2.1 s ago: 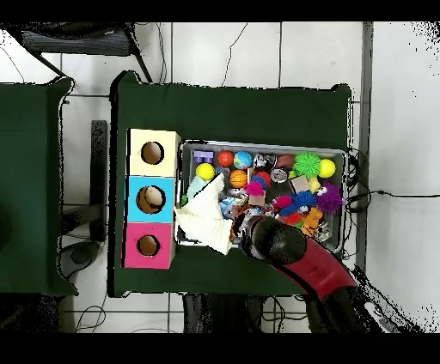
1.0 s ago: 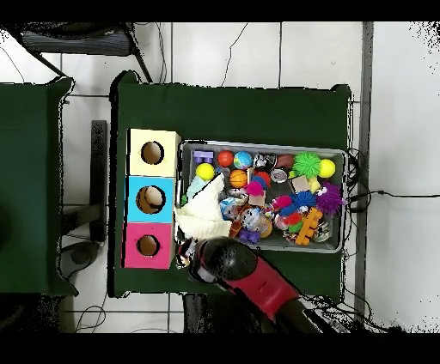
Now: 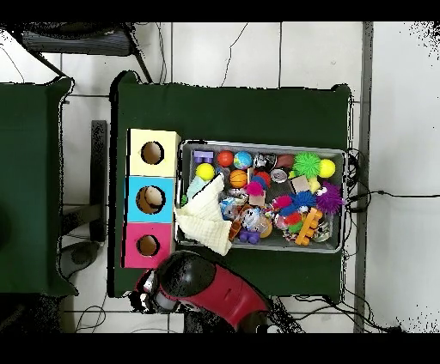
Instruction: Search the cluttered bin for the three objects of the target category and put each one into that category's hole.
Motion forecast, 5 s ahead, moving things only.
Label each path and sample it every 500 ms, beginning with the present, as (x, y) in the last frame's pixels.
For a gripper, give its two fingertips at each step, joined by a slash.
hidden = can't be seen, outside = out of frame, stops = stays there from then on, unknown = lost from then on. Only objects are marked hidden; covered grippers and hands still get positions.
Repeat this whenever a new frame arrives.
small brown plush animal: (144, 297) (145, 289) (149, 269) (150, 255) (149, 252) (146, 256) (142, 264) stops
right gripper: (137, 288)/(151, 297) (140, 280)/(152, 288) (144, 261)/(157, 269) (145, 247)/(157, 255) (144, 245)/(157, 253) (142, 248)/(154, 256) (139, 255)/(151, 262) (139, 255)/(151, 262) (139, 253)/(151, 260) stops

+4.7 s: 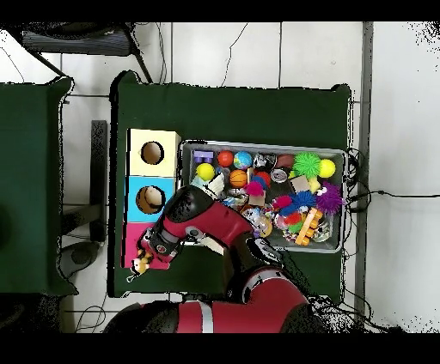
small brown plush animal: (142, 263) (142, 261) (142, 260) (144, 257) (146, 250) (147, 245) stops
right gripper: (139, 253)/(151, 260) (136, 251)/(154, 261) (136, 249)/(155, 260) (137, 246)/(156, 257) (138, 238)/(158, 250) (141, 230)/(160, 242) (151, 225)/(169, 234) (169, 213)/(186, 224) (195, 185)/(204, 202) (233, 188)/(246, 200) (249, 207)/(262, 216)

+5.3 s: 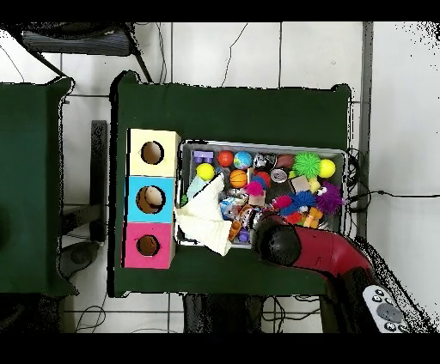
red and green pompom: (294, 222) hidden hidden (294, 214) (282, 204) stops
right gripper: (255, 216)/(268, 225) (272, 218)/(284, 228) (283, 208)/(294, 221) (292, 189)/(301, 205) (301, 182)/(308, 198) (306, 180)/(313, 196) (315, 179)/(322, 196) (322, 175)/(328, 193) (321, 175)/(327, 192) (315, 174)/(321, 192) (310, 174)/(316, 191)

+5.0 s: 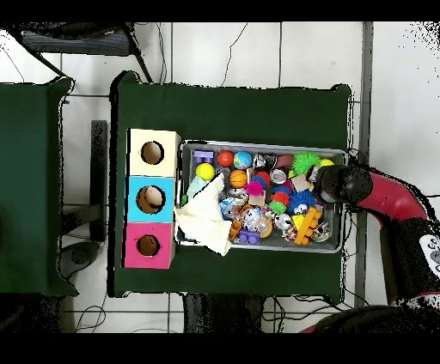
small yellow plush animal: (313, 185) hidden hidden hidden hidden hidden (307, 208) (296, 214) (278, 227) (249, 242) (223, 253)
blue spiky ball: (301, 202) (301, 203) (298, 205) (299, 204) (299, 204) (294, 207) (292, 209) (287, 214) (281, 215) (288, 214) (289, 214)
purple spiky ball: hidden (326, 198) (327, 201) hidden hidden hidden (322, 190) stops
wooden cube: (300, 183) (298, 185) (294, 188) (295, 186) (296, 185) (295, 188) (293, 189) (300, 191) stops
right gripper: (310, 174)/(316, 191) (309, 176)/(316, 190) (311, 177)/(317, 188) (311, 180)/(317, 191) (310, 186)/(316, 195) (308, 194)/(314, 203) (307, 199)/(313, 209) (299, 206)/(305, 216) (283, 219)/(289, 229) (253, 233)/(259, 242) (224, 243)/(231, 251)

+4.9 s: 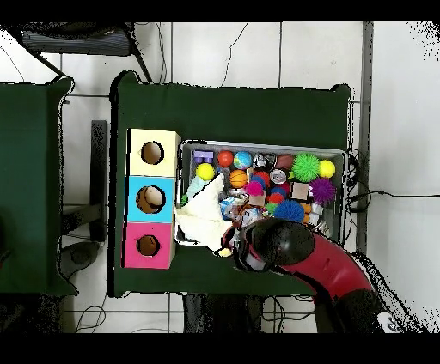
small yellow plush animal: (225, 252) (202, 257) (182, 260) (164, 262) (152, 260) (144, 261) (137, 267) (131, 275) (131, 270) (131, 265) (134, 261)
purple bowl: hidden hidden hidden (0, 242) (1, 242) (1, 243) (1, 243) (3, 246) (5, 256) (7, 256) (7, 251)
right gripper: (227, 242)/(234, 251) (201, 247)/(209, 255) (183, 251)/(190, 258) (165, 253)/(173, 260) (155, 249)/(161, 257) (146, 250)/(153, 257) (140, 256)/(147, 263) (136, 262)/(143, 268) (136, 257)/(143, 264) (136, 253)/(143, 260) (139, 249)/(146, 256)
left gripper: outside outside outside (16, 258)/(0, 246) (14, 257)/(0, 246) (9, 255)/(0, 244) (9, 257)/(0, 246) (14, 265)/(0, 254) (23, 274)/(0, 260) (29, 274)/(1, 259) (30, 270)/(1, 254)

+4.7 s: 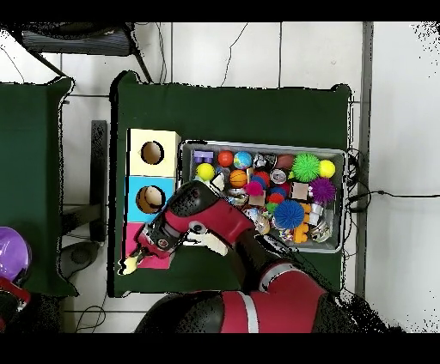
small yellow plush animal: (131, 264) (136, 259) (142, 254) (147, 249) (147, 245) stops
purple bowl: (8, 255) (7, 248) (4, 241) (2, 235) hidden hidden hidden hidden hidden hidden hidden
right gripper: (135, 252)/(142, 258) (141, 248)/(148, 254) (146, 242)/(154, 248) (149, 236)/(160, 243) (149, 229)/(167, 241) (157, 227)/(174, 238) (177, 221)/(193, 233) (183, 221)/(200, 234) (203, 214)/(215, 229) (229, 216)/(238, 233) (256, 216)/(263, 234)
left gripper: (31, 273)/(1, 258) (29, 267)/(0, 252) (23, 260)/(0, 247) (13, 253)/(0, 242) outside outside outside outside outside outside outside

